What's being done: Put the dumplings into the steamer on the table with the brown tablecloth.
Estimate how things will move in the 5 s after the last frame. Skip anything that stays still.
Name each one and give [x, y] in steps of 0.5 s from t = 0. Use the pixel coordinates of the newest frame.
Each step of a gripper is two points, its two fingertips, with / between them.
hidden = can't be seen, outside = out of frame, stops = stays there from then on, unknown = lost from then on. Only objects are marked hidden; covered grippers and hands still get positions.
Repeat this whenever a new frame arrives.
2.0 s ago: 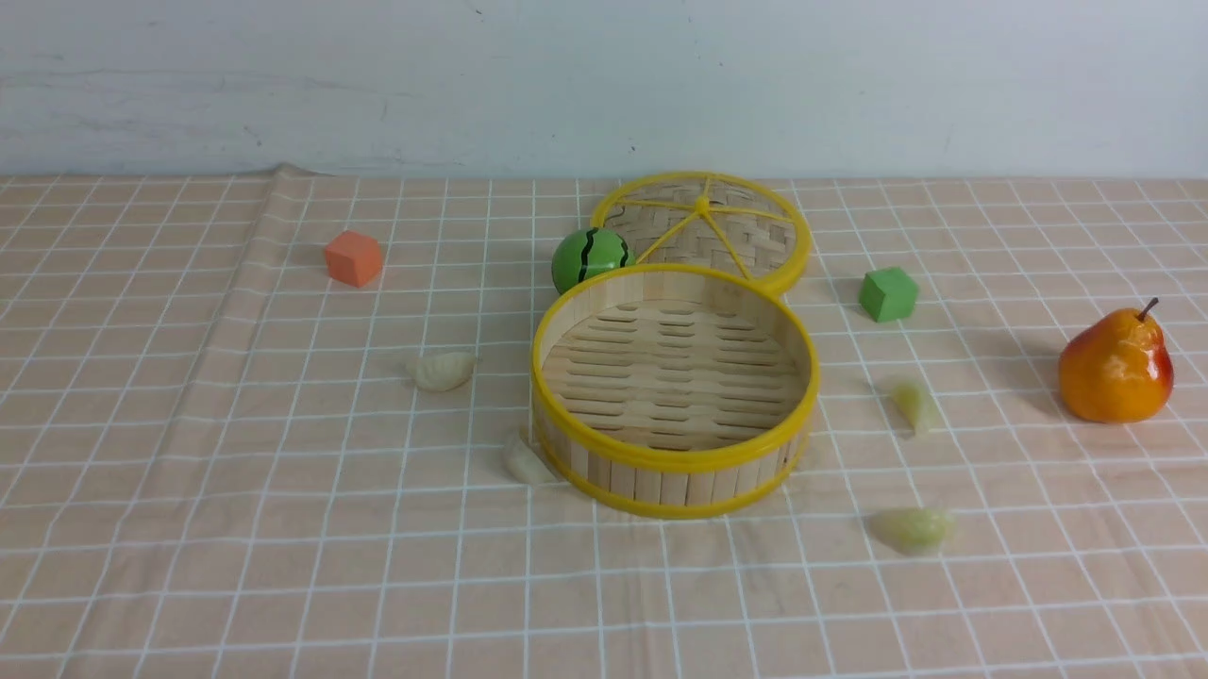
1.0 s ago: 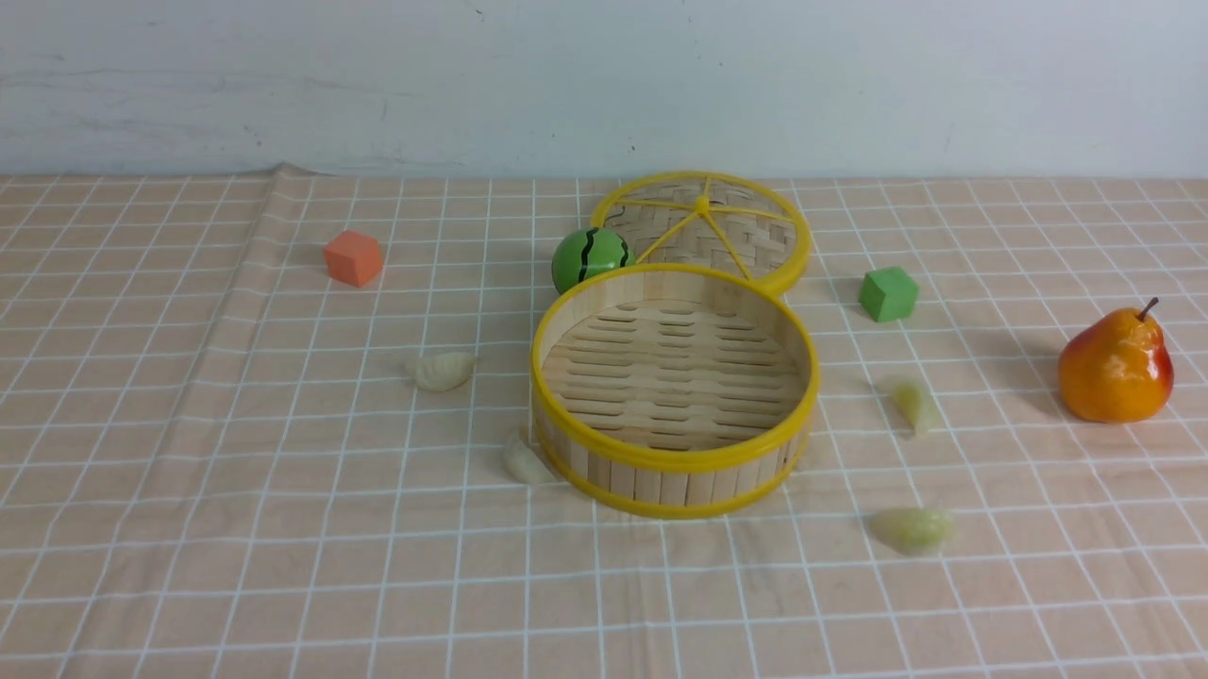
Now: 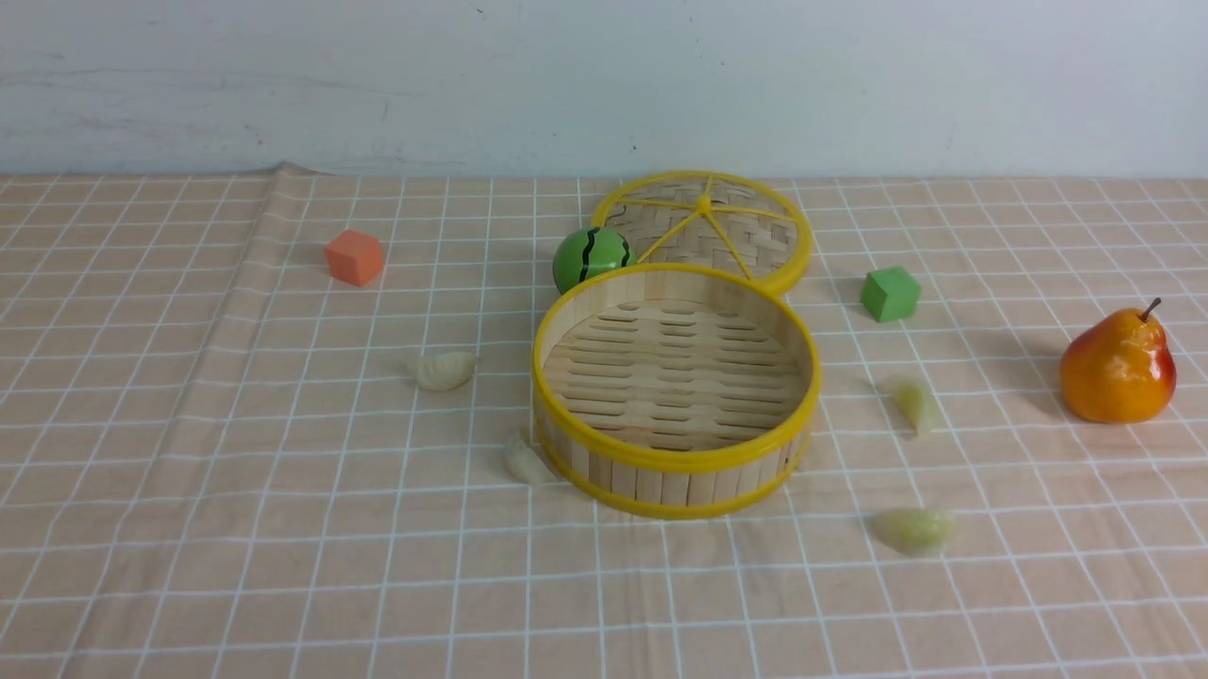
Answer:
white dumpling: [527, 460] [527, 460] [527, 460] [525, 461] [518, 465] [485, 453] hidden hidden hidden [636, 409] [636, 409]
robot's left gripper: outside outside [426, 413]/[427, 413] [499, 401]/[559, 396] [526, 435]/[569, 433] [514, 386]/[527, 387] [661, 351]/[677, 354] [549, 243]/[618, 255] [450, 325]/[505, 349] [512, 283]/[512, 283] [476, 301]/[495, 301]
robot's right gripper: outside outside [1153, 550]/[1156, 549] [1122, 548]/[1125, 547] [1117, 540]/[1122, 539] [1112, 535]/[1121, 533] [1108, 529]/[1118, 526] [1105, 526]/[1119, 523] [1094, 532]/[1110, 529] stops

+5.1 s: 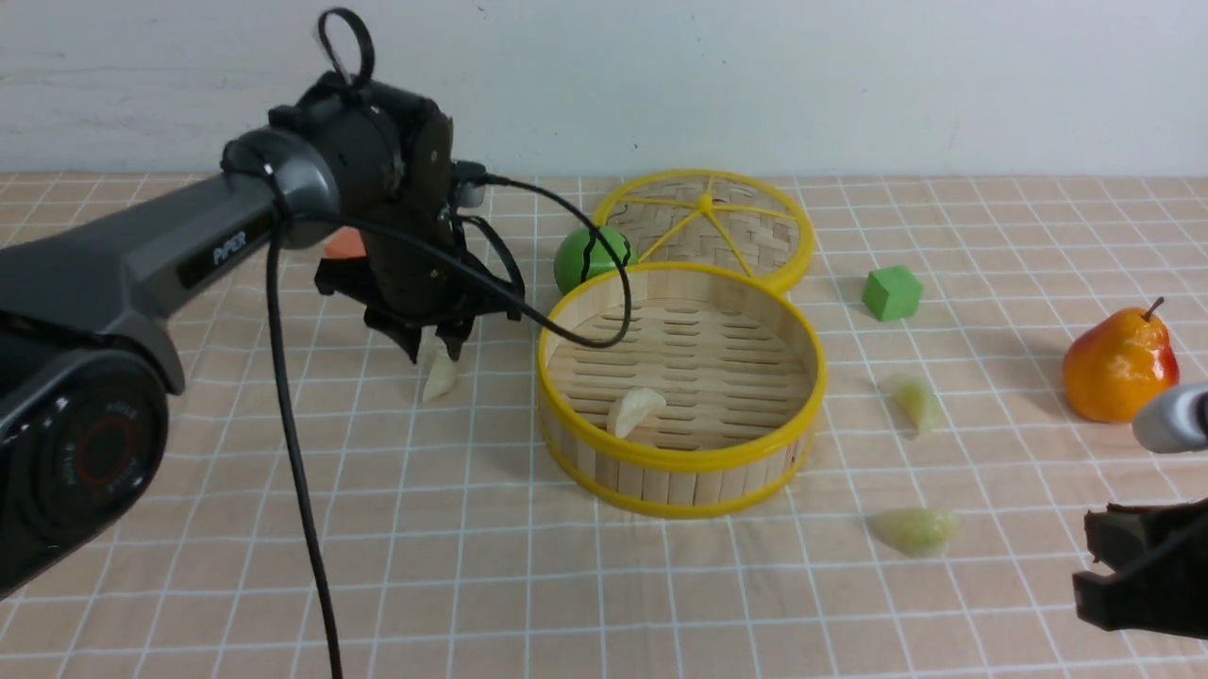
white dumpling: [440, 373] [430, 366] hidden hidden hidden [642, 349] stops
pale green dumpling: [913, 404] [913, 404] [913, 404] [915, 405] [918, 406] [880, 399] [783, 378] [723, 364] stops
pale green dumpling: [913, 530] [913, 530] [913, 530] [913, 530] [913, 530] [913, 530] [913, 530] [913, 530] [913, 530] [916, 514] [841, 438]
robot's left gripper: [454, 330]/[490, 332] [460, 357]/[486, 360] [670, 301]/[695, 304] [617, 230]/[667, 237] [435, 68]/[435, 68] [83, 491]/[83, 491] outside outside outside outside outside
robot's right gripper: [1086, 532]/[1107, 528] [1083, 533]/[1104, 529] [1075, 544]/[1096, 540] [1093, 599]/[1116, 595] [923, 404]/[981, 395] [901, 406]/[925, 400] [711, 321]/[733, 312] [726, 316]/[789, 282] [888, 554]/[944, 517] [913, 542]/[936, 526] [886, 466]/[907, 453]

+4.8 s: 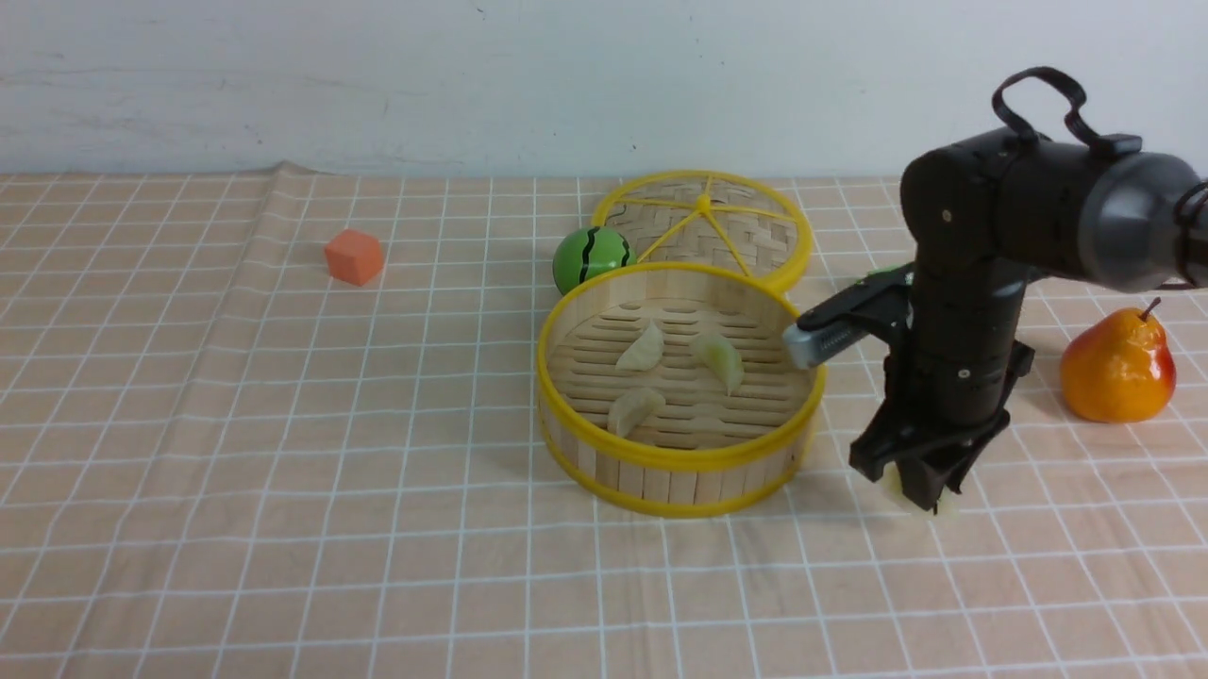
pale green dumpling: [919, 490] [723, 360] [704, 411] stops
robot's right gripper: [914, 504]/[934, 489] [729, 371]/[748, 363] [691, 411]/[725, 396] [873, 115]/[911, 103] [1158, 210]/[1159, 209] [1120, 638]/[1122, 636] outside outside outside stops

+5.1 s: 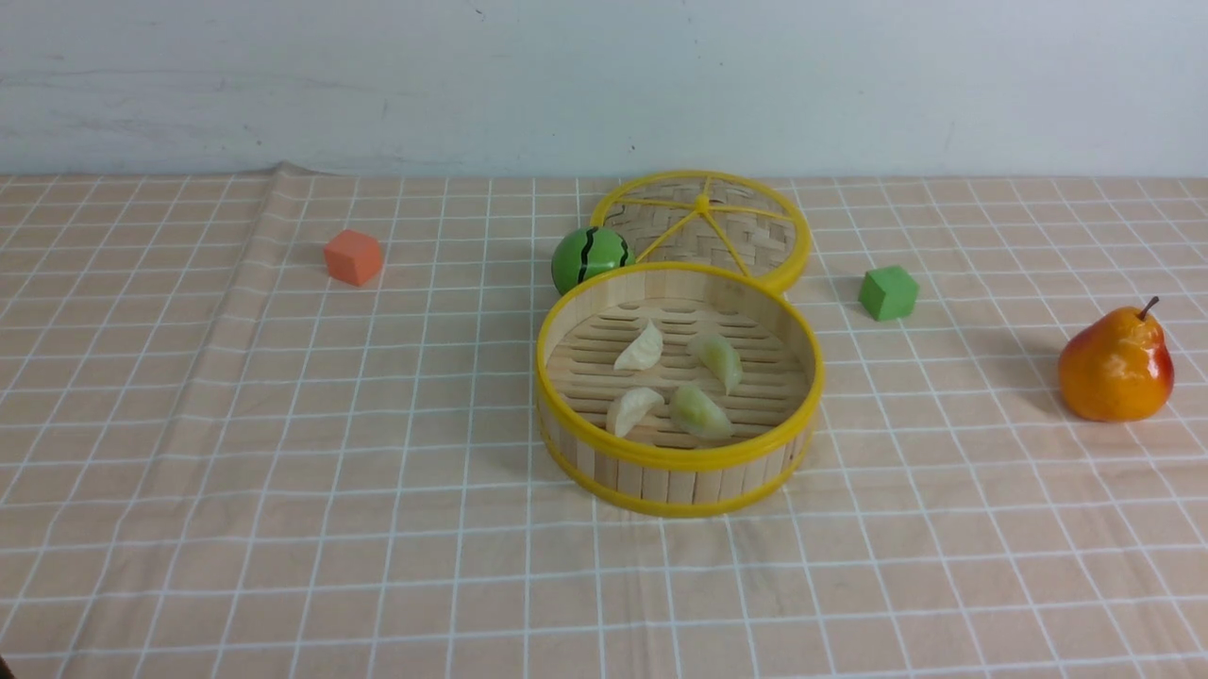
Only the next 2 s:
robot's left gripper: outside/[1, 666] outside stops

